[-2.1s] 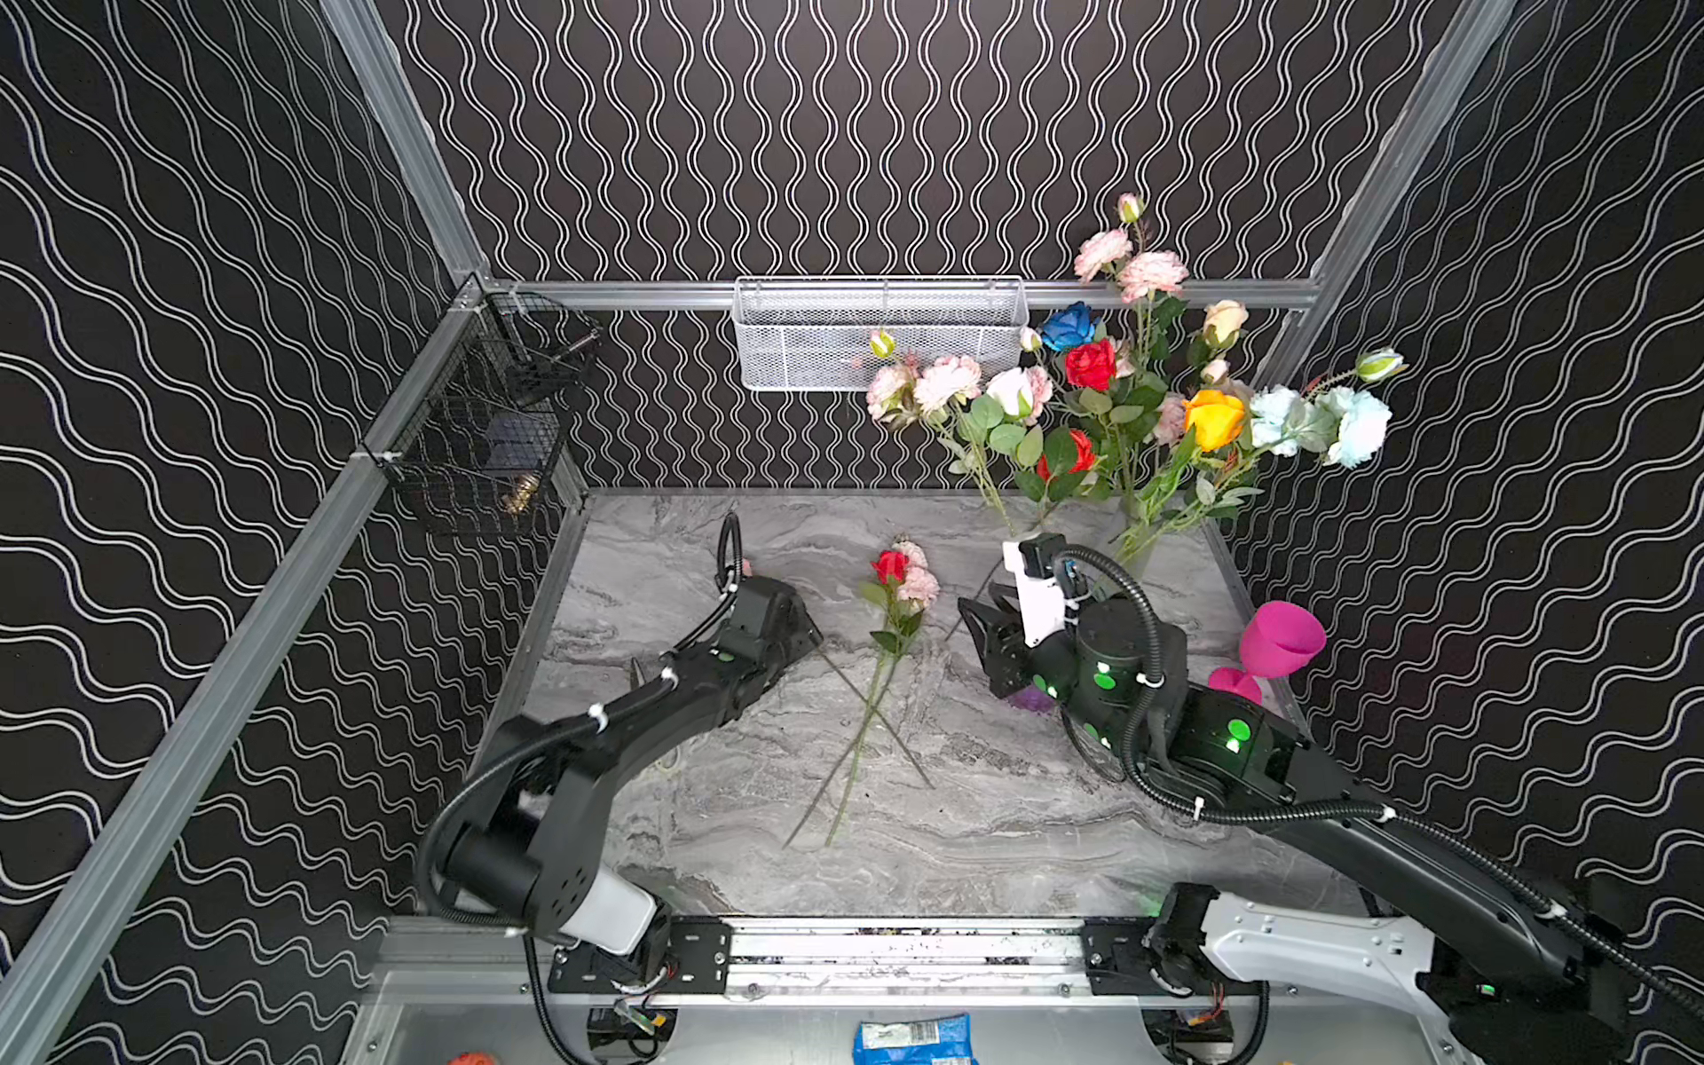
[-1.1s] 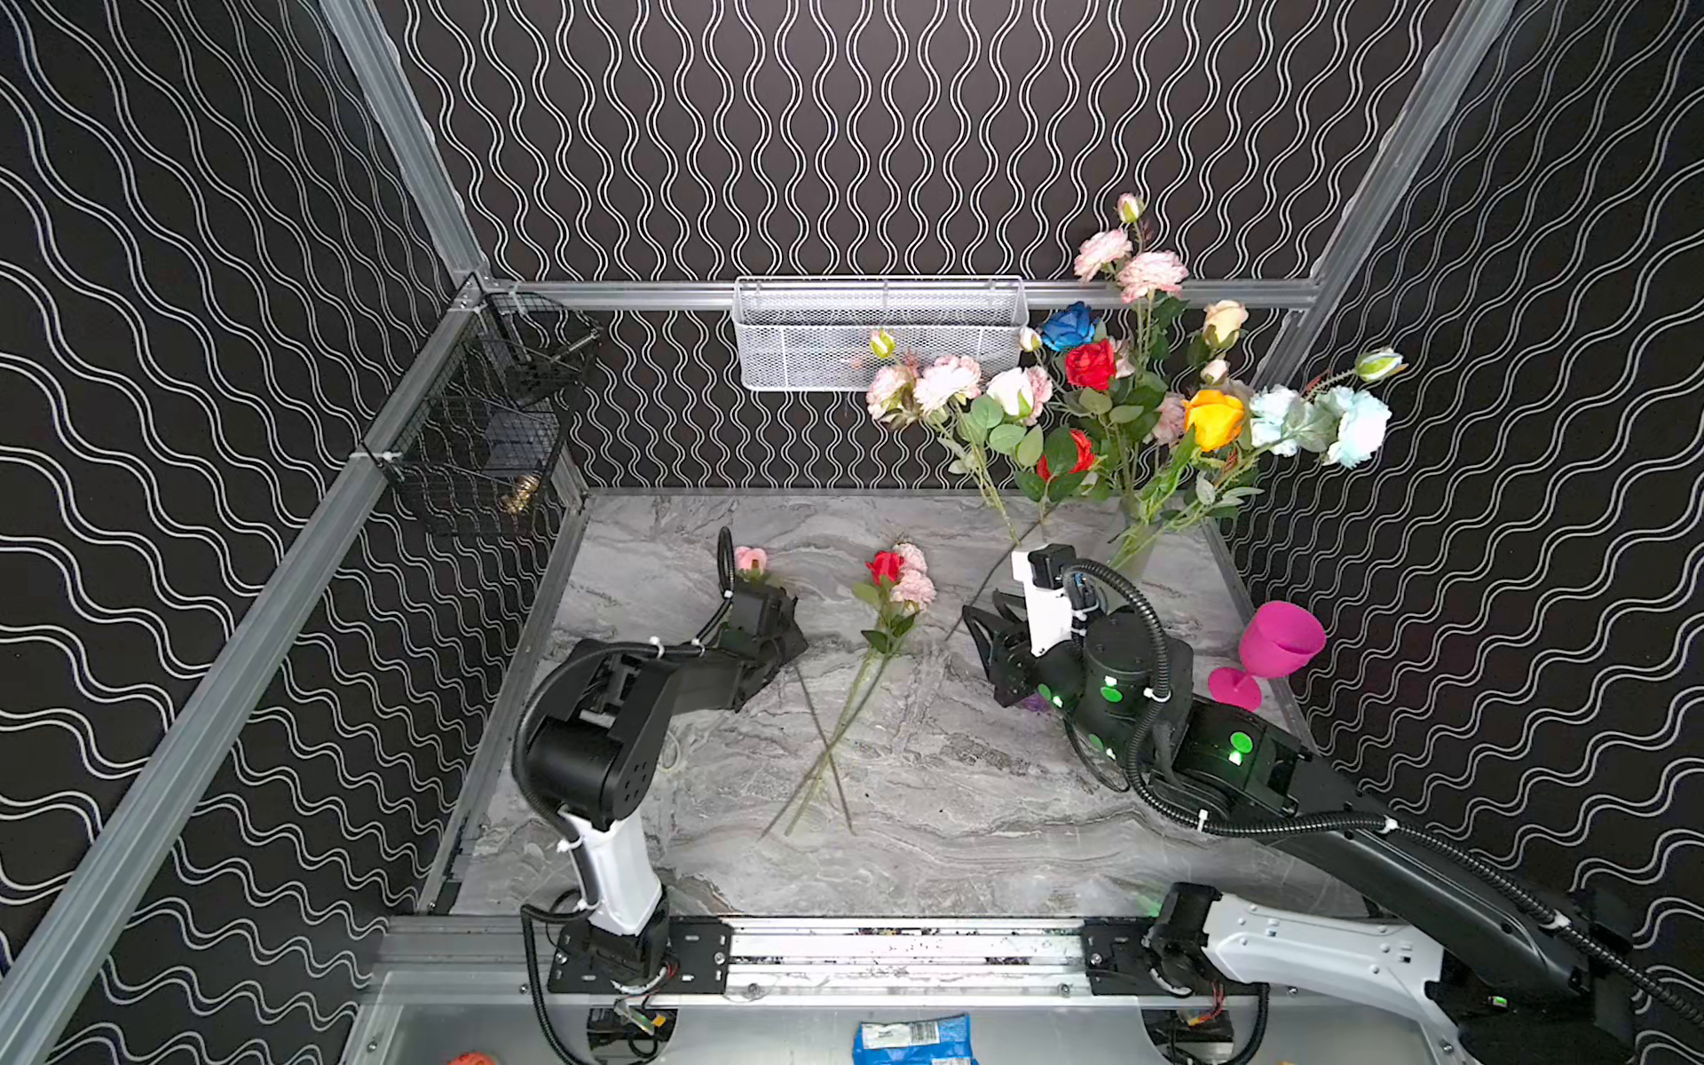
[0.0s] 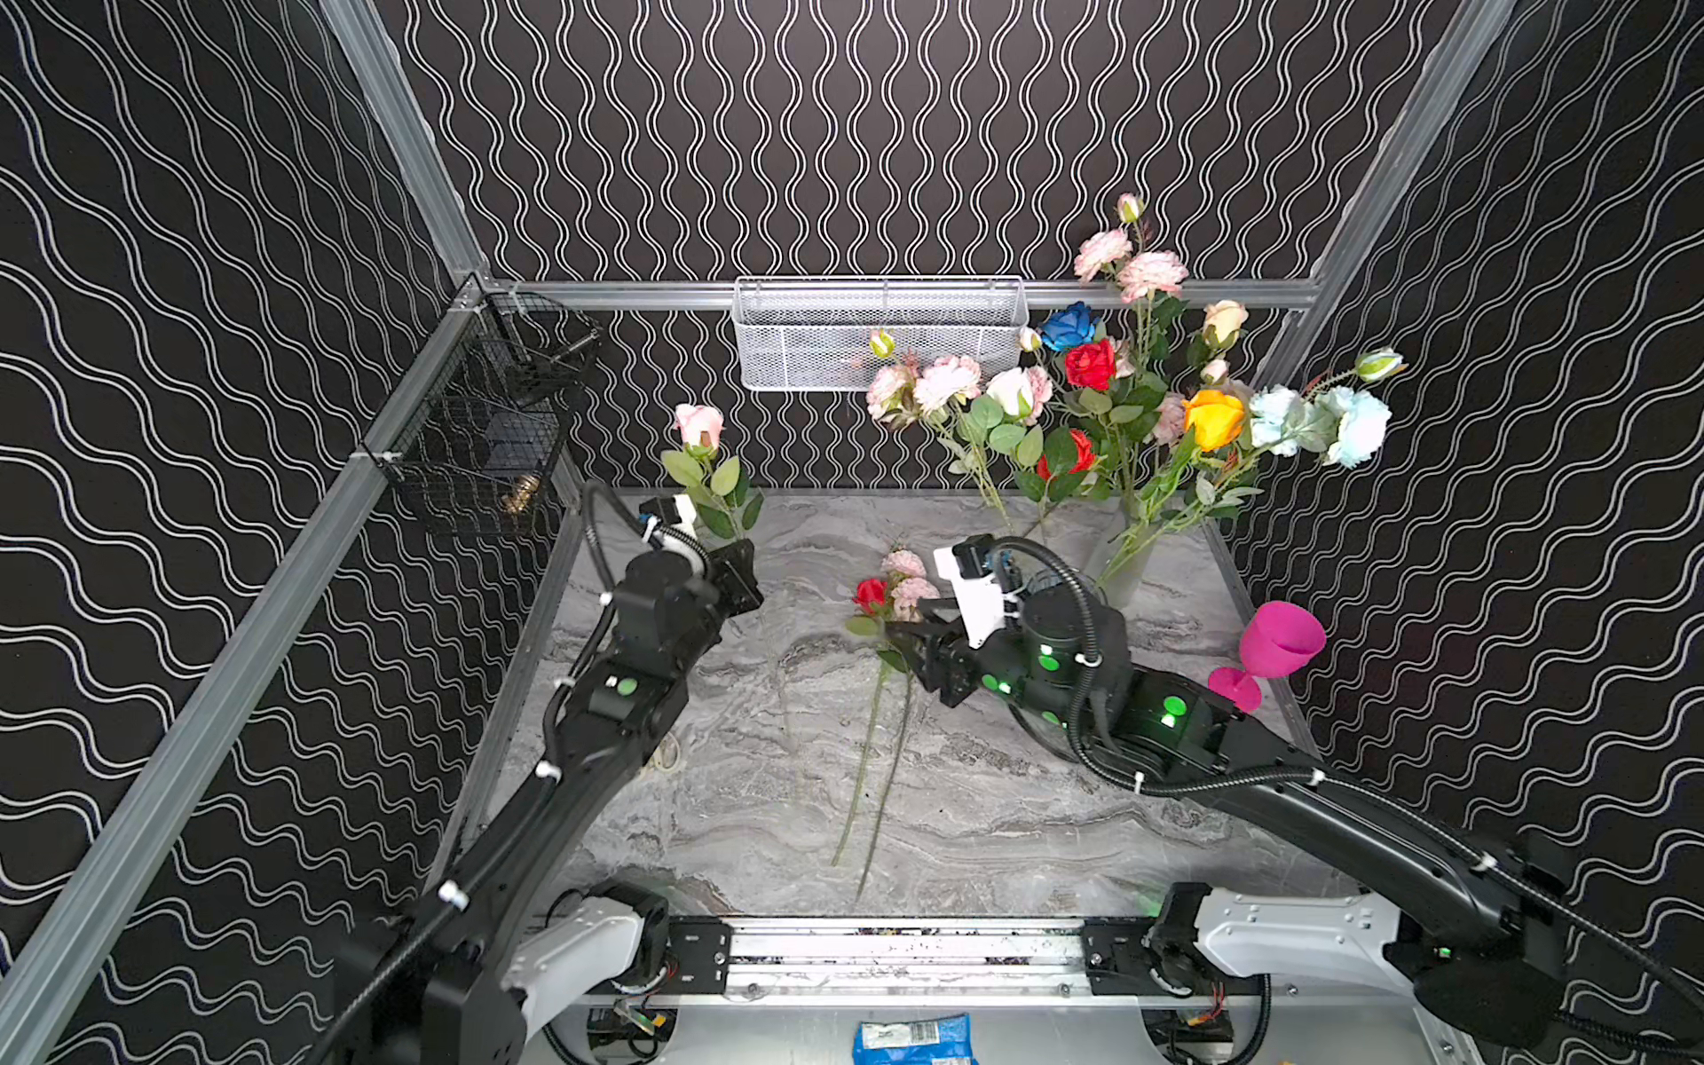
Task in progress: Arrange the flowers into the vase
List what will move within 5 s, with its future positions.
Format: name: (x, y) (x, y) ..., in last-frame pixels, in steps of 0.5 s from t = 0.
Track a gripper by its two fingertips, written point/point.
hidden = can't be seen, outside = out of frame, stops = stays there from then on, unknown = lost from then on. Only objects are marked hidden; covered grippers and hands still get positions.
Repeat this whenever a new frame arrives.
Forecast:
pink rose with leafy stem: (735, 564) (742, 585) (749, 605) (750, 620) (742, 620) (743, 618) (773, 598) (1001, 399) (1110, 377) (1044, 517) (1044, 517)
robot's left gripper: (746, 544)/(748, 542) (741, 586)/(742, 586) (752, 585)/(753, 585) (747, 587)/(747, 587) (737, 589)/(737, 589) (745, 589)/(745, 589) (694, 597)/(720, 603) (672, 682)/(713, 649) (705, 706)/(744, 676) (708, 706)/(747, 676) (788, 692)/(811, 684)
robot's right gripper: (890, 626)/(919, 606) (780, 676)/(806, 647) (766, 661)/(775, 652) (762, 656)/(762, 656) (761, 656)/(785, 629) (753, 644)/(757, 640) (773, 641)/(774, 640) (974, 462)/(977, 461) (1130, 405)/(1133, 406) (1082, 470)/(1110, 471) (1056, 503)/(1079, 500)

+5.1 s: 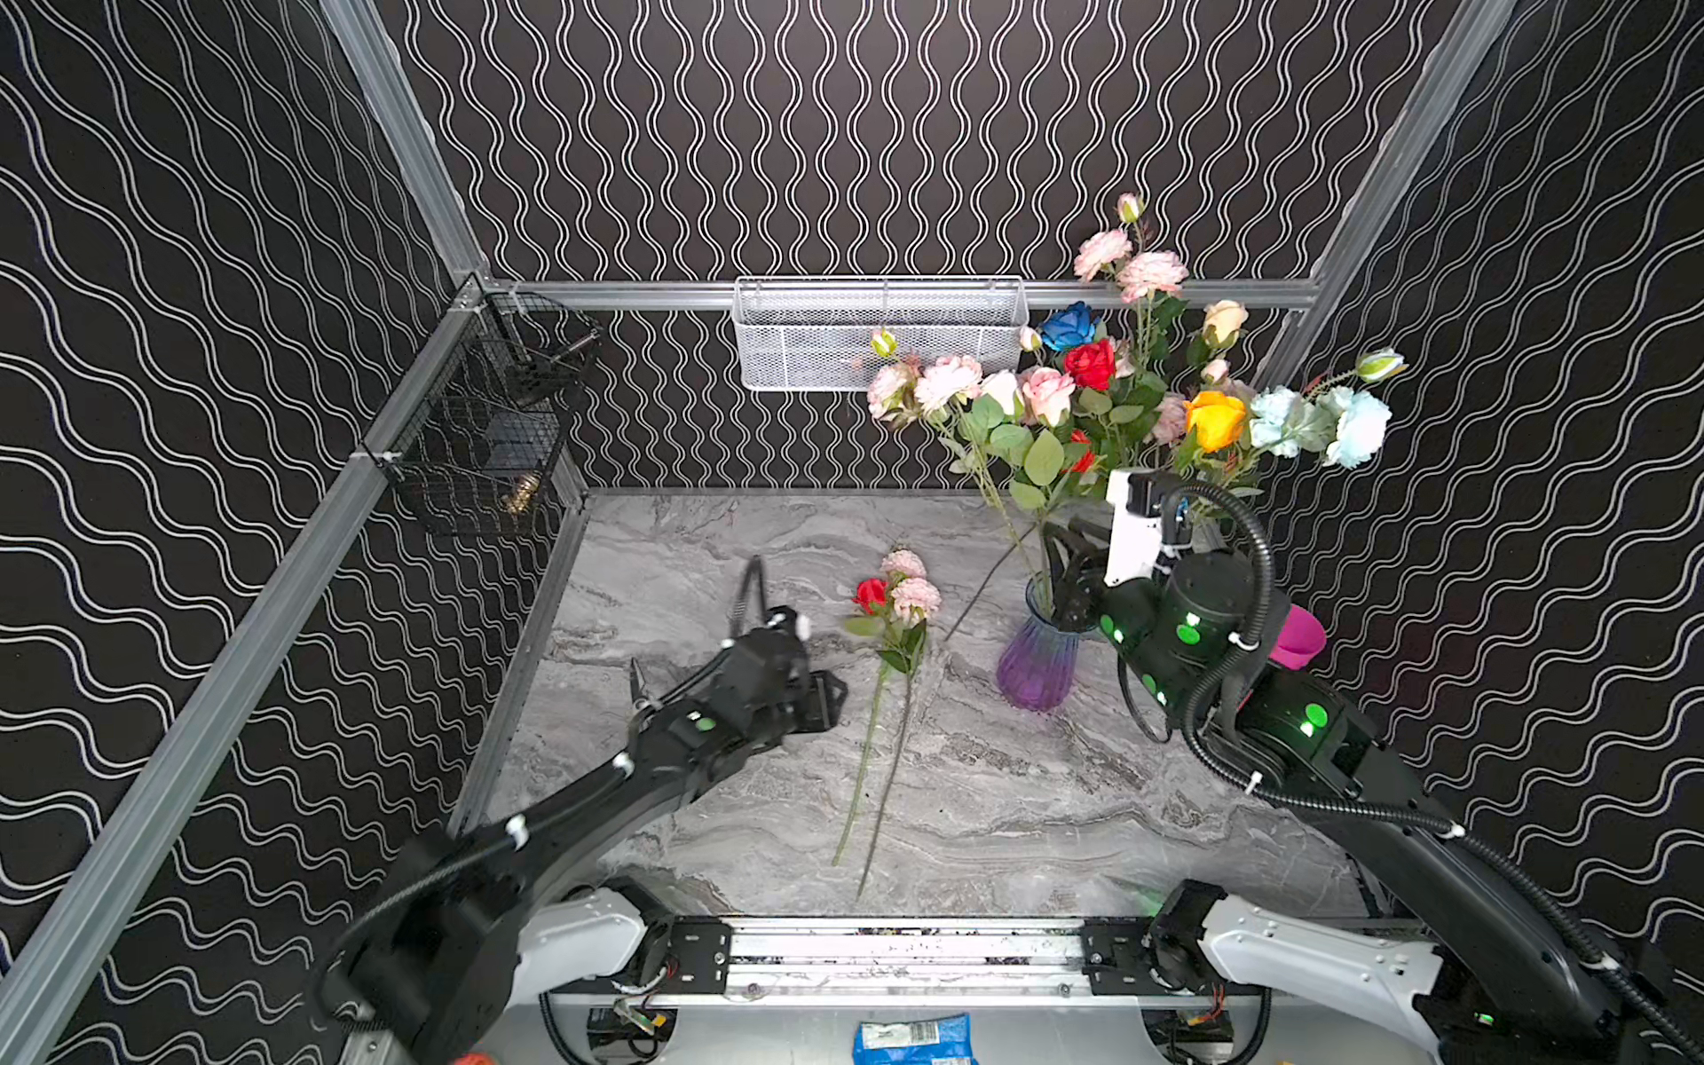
red rose with leafy stem: (887, 719) (877, 706) (867, 692) (837, 652) (811, 608) (808, 589) (818, 563) (951, 473) (1111, 415) (1080, 495) (1068, 527)
robot's left gripper: (820, 690)/(846, 687) (902, 716)/(922, 725) (886, 745)/(887, 746) (860, 682)/(862, 682) (819, 686)/(821, 687) (835, 675)/(837, 677) (821, 667)/(827, 671) (742, 694)/(794, 700) (750, 702)/(804, 705) (769, 706)/(825, 711) (817, 729)/(866, 743)
robot's right gripper: (1049, 526)/(1072, 522) (1077, 564)/(1098, 561) (1071, 572)/(1093, 569) (1046, 563)/(1067, 559) (1005, 563)/(1028, 557) (840, 623)/(862, 603) (807, 619)/(809, 618) (944, 527)/(946, 526) (1123, 439)/(1125, 439) (1081, 493)/(1117, 492) (1096, 485)/(1134, 486)

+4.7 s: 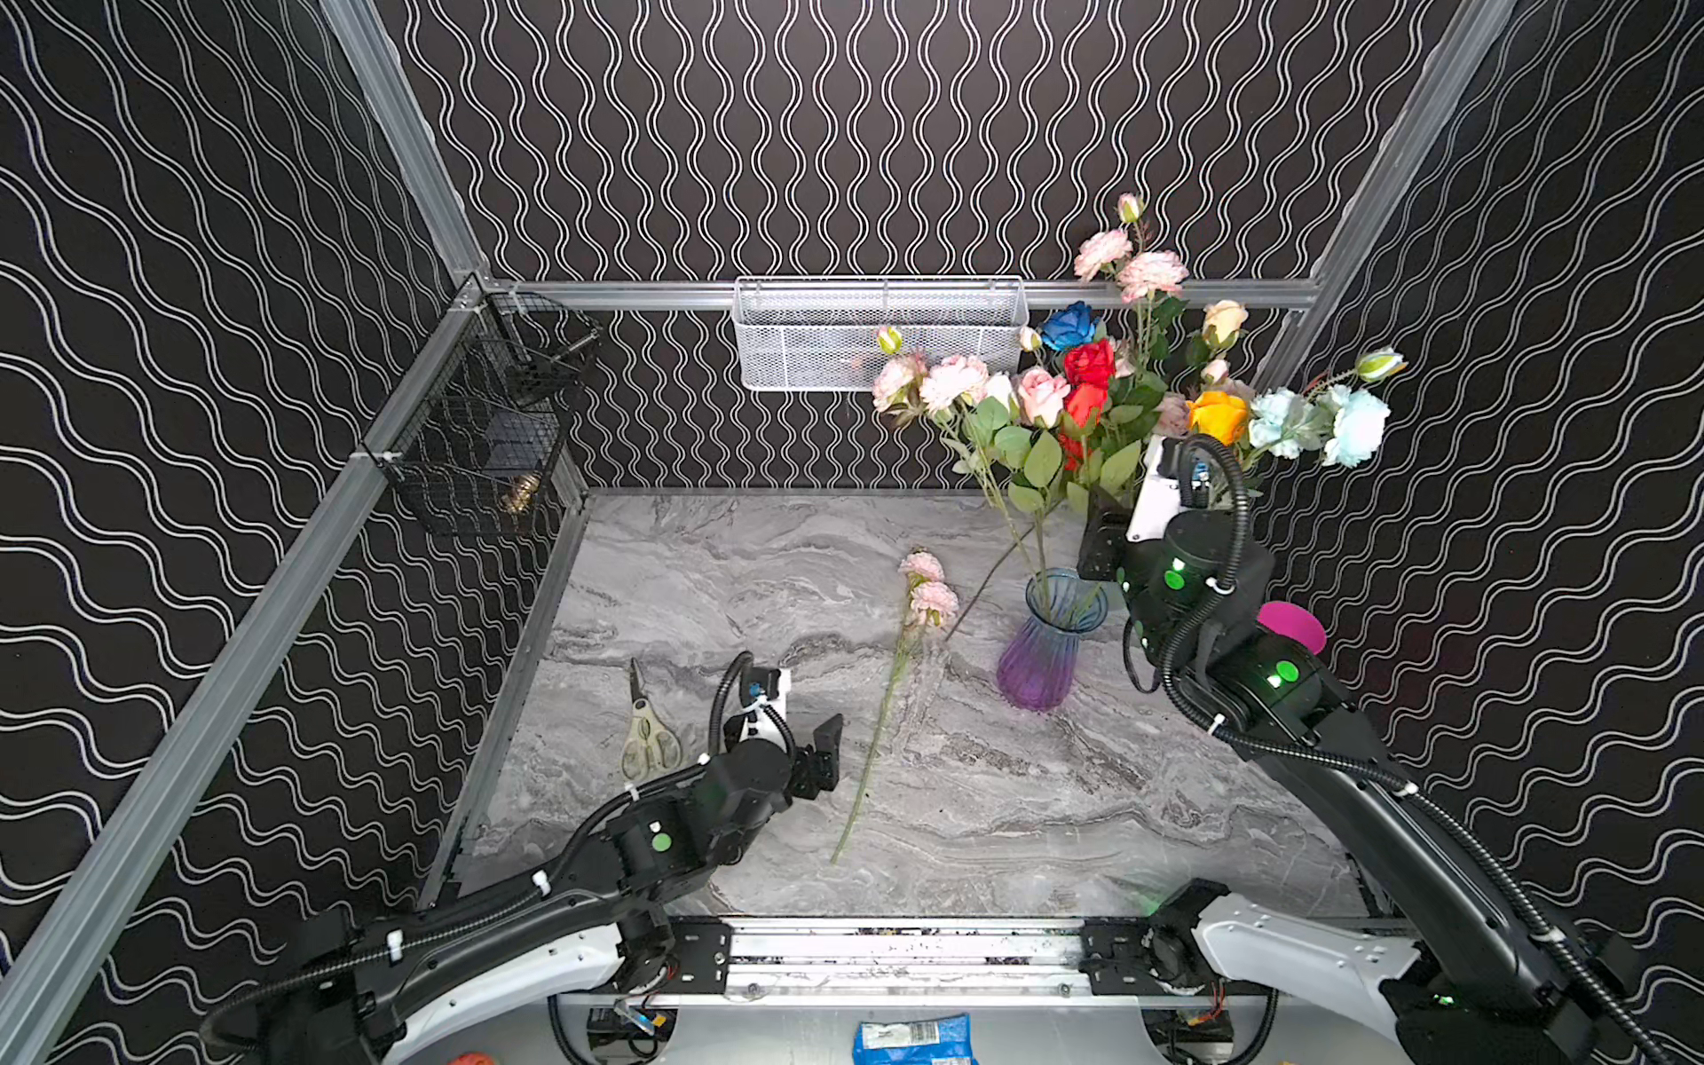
pale pink double-bloom flower: (892, 692) (892, 692) (886, 685) (855, 646) (836, 607) (836, 567) (822, 535) (908, 473) (1129, 349) (1144, 366) (1100, 437)
robot's left gripper: (782, 710)/(841, 718) (839, 730)/(886, 747) (881, 717)/(889, 720) (855, 693)/(857, 693) (795, 675)/(797, 676) (814, 660)/(815, 661) (821, 657)/(823, 658) (774, 655)/(818, 680) (711, 710)/(760, 691) (716, 714)/(767, 694) (730, 715)/(783, 697)
robot's right gripper: (1096, 490)/(1135, 492) (1076, 504)/(1112, 502) (1048, 537)/(1079, 534) (1039, 544)/(1068, 540) (1002, 551)/(1029, 543) (862, 620)/(890, 597) (809, 621)/(825, 609) (842, 594)/(844, 593) (1077, 469)/(1081, 468) (1117, 448)/(1120, 447) (1085, 493)/(1093, 493)

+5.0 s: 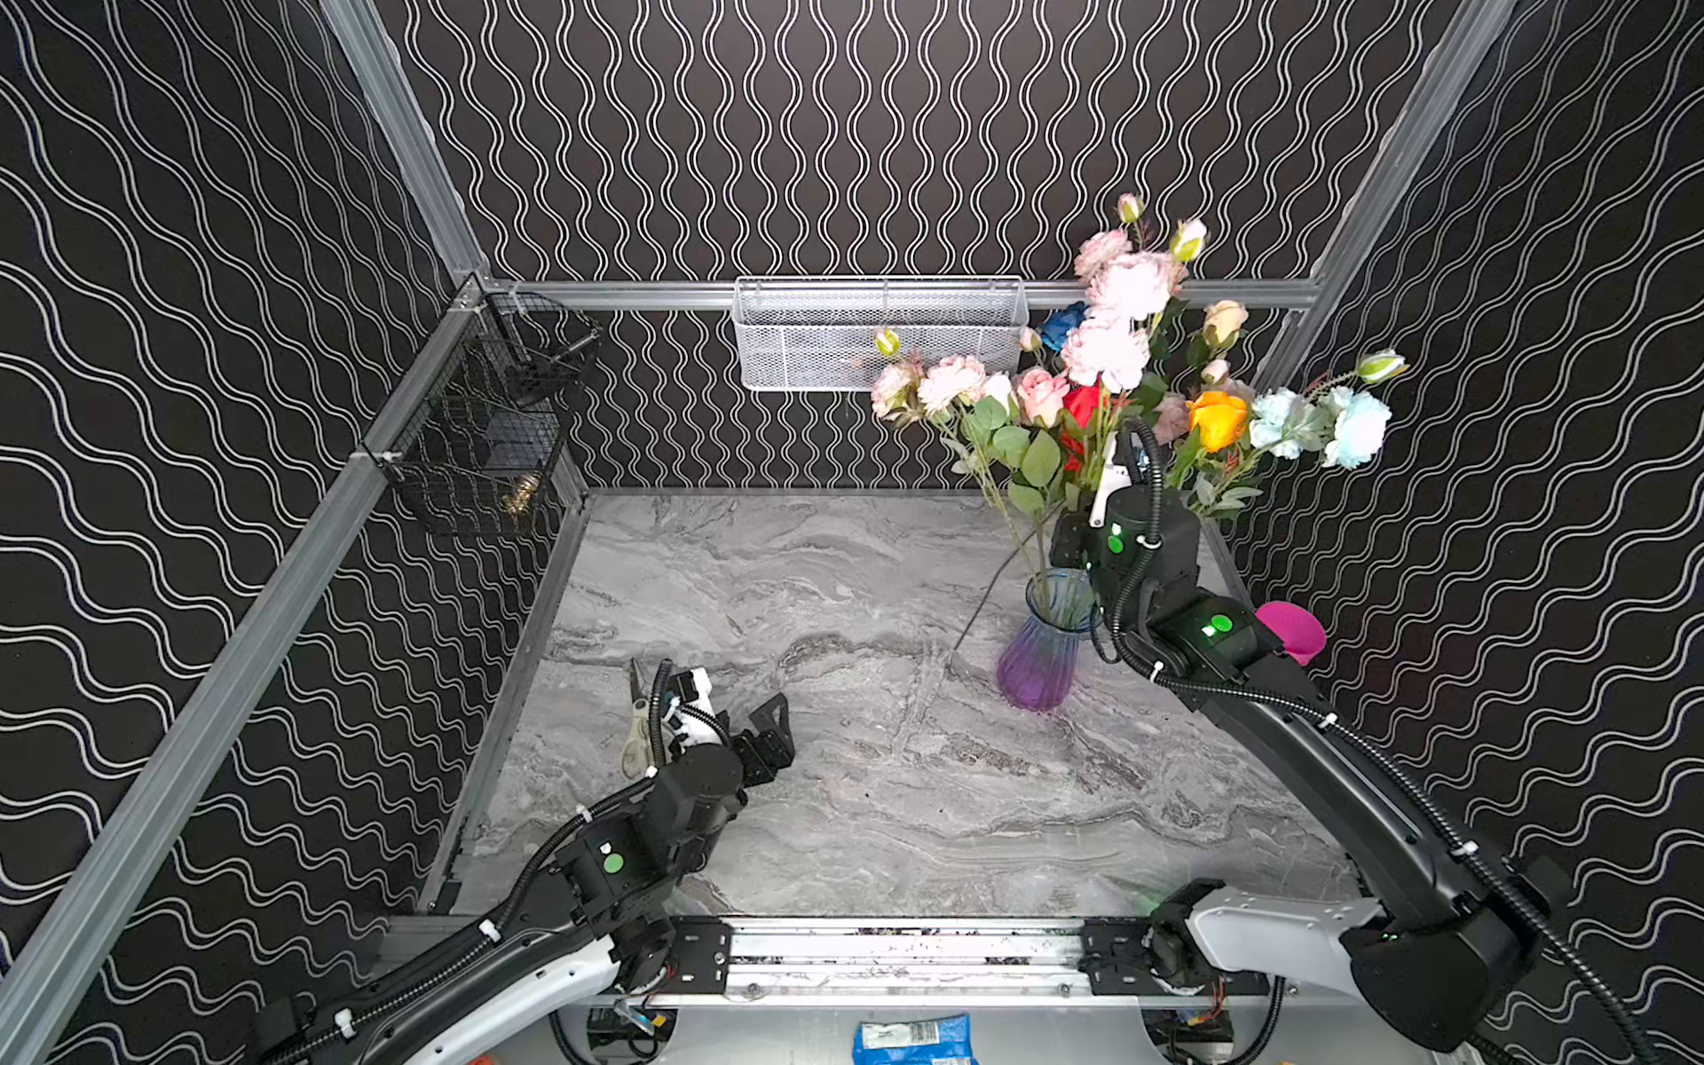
pale pink double-bloom flower: (1100, 437) (1086, 522) (1074, 529) (1062, 530) (1047, 512) stops
white rose with thin stem: (1001, 572) (1001, 572) (1001, 572) (1001, 572) (1001, 572) (1001, 572) (1001, 572) (1001, 572) (1001, 572) (988, 570) (933, 592)
robot's left gripper: (730, 715)/(783, 697) (751, 709)/(805, 697) (828, 704)/(866, 709) (923, 661)/(956, 676) (951, 653)/(980, 669) (961, 653)/(987, 669) (960, 652)/(985, 668) (954, 632)/(981, 648) (960, 636)/(971, 642) (944, 631)/(944, 632) (837, 711)/(837, 711)
robot's right gripper: (1085, 493)/(1093, 493) (1091, 480)/(1119, 483) (1091, 469)/(1105, 469) (1103, 479)/(1118, 477) (1114, 480)/(1132, 478) (1127, 490)/(1148, 488) (1124, 501)/(1149, 499) stops

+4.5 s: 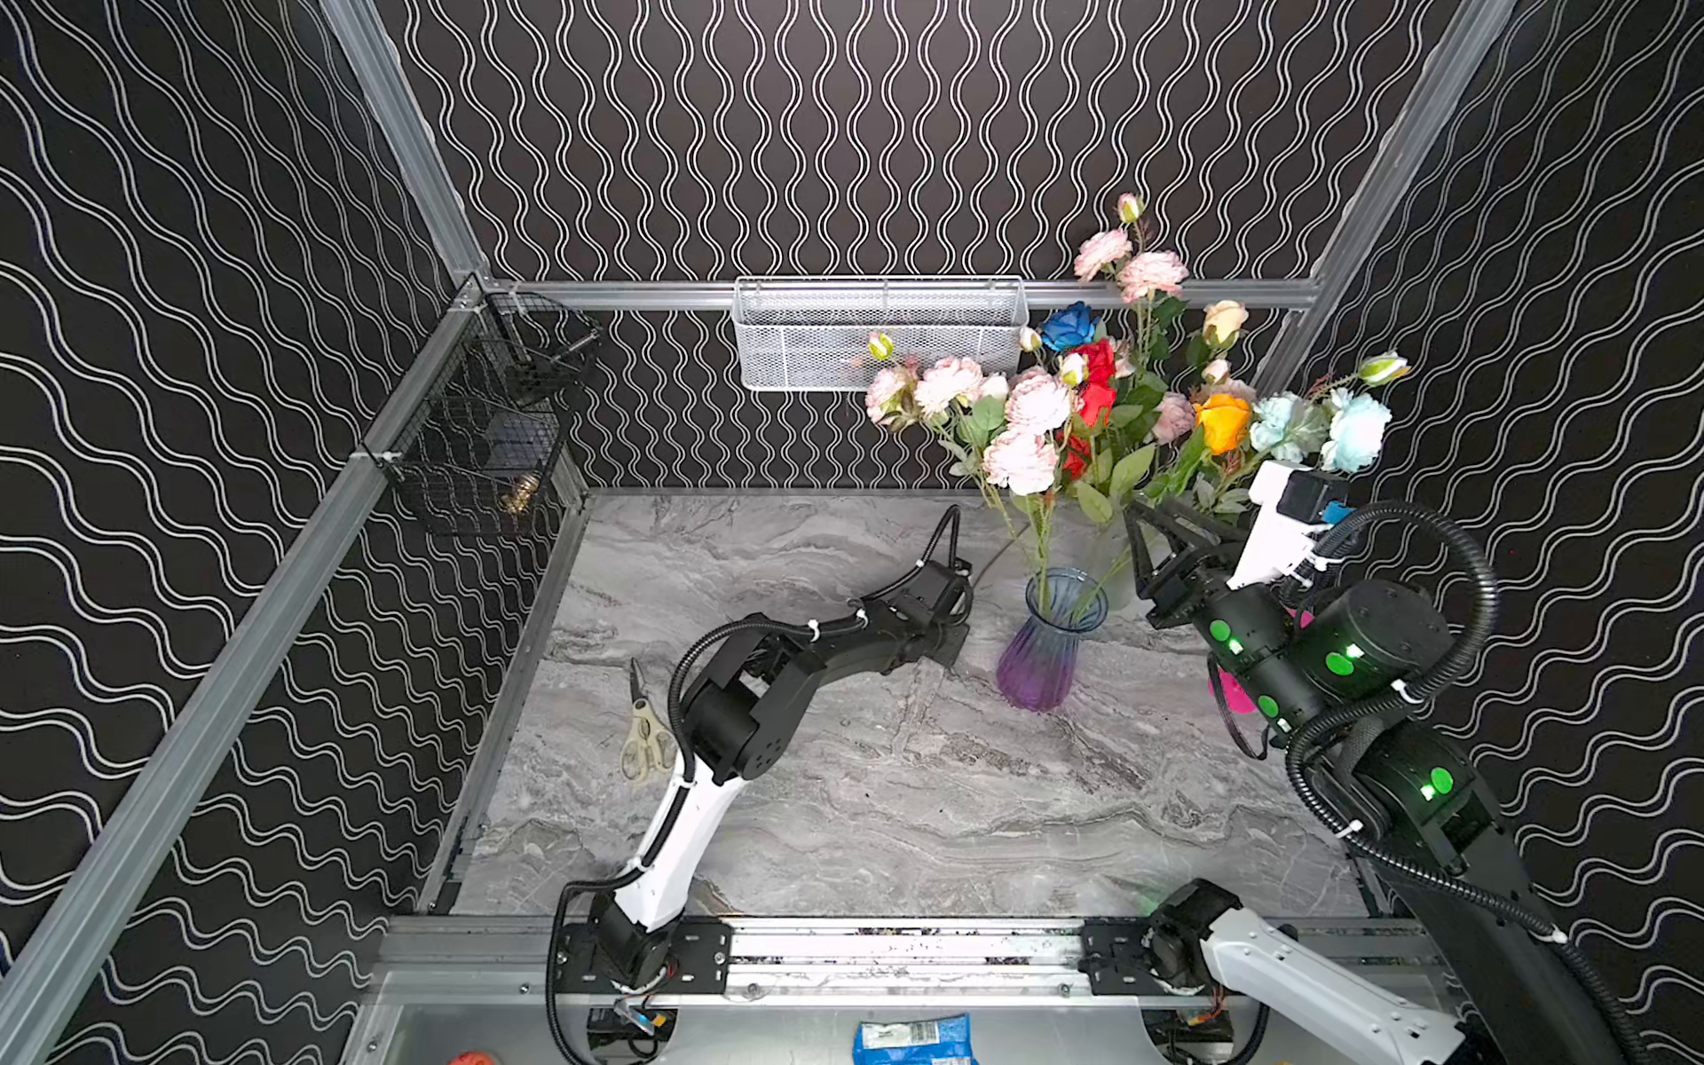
white rose with thin stem: (988, 570) (933, 592) (878, 614) (823, 636) (823, 636) (794, 621) (775, 620) (751, 655) (752, 668) stops
robot's left gripper: (944, 631)/(944, 632) (837, 711)/(837, 711) (783, 729)/(821, 733) (806, 627)/(836, 627) (821, 582)/(837, 583) (799, 578)/(799, 578) (772, 561)/(773, 561) (736, 598)/(737, 598) (717, 606)/(718, 606) (738, 614)/(739, 614) (740, 608)/(741, 608)
robot's right gripper: (1130, 507)/(1160, 503) (1128, 508)/(1157, 504) (1114, 514)/(1140, 509) (1103, 517)/(1129, 512) (1086, 523)/(1112, 518) (1077, 519)/(1102, 515) (1004, 543)/(1028, 530) (847, 630)/(874, 606) (822, 659)/(849, 636) (796, 679)/(823, 652) (770, 694)/(793, 667)

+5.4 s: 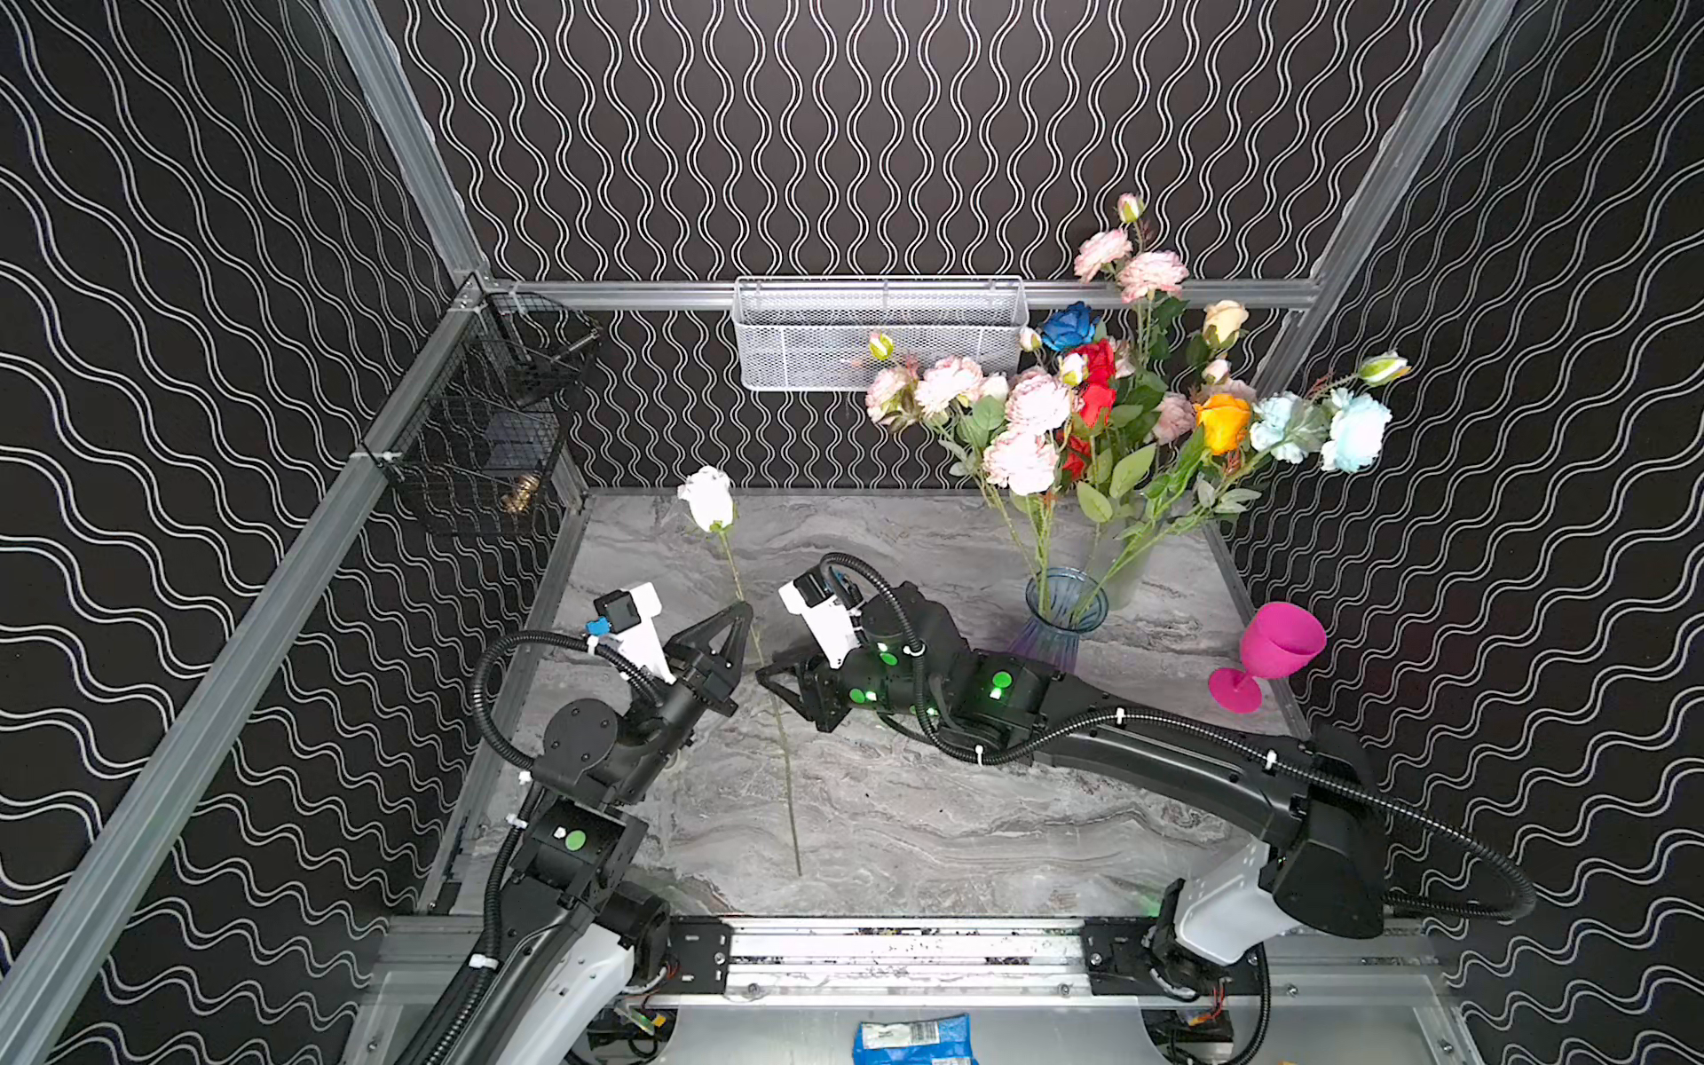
white rose with thin stem: (756, 660) (789, 616) (821, 571) (928, 502) (1052, 427) (1177, 351) (1124, 445) (1076, 532) stops
robot's left gripper: (745, 605)/(746, 605) (741, 602)/(748, 604) (657, 675)/(707, 667) (665, 716)/(722, 692) (695, 702)/(746, 682) (698, 691)/(748, 674) (699, 700)/(749, 683) (704, 702)/(755, 685) (716, 714)/(765, 696) (726, 706)/(773, 689) (733, 704)/(778, 690)
robot's right gripper: (762, 674)/(776, 661) (759, 670)/(760, 669) (807, 622)/(808, 621) (1027, 465)/(1029, 464) (1143, 439)/(1146, 438) (1157, 400)/(1160, 399) (1106, 471)/(1117, 471) (1125, 463)/(1160, 467) (1122, 605)/(1152, 613) (1099, 600)/(1129, 616) (1090, 598)/(1115, 612)

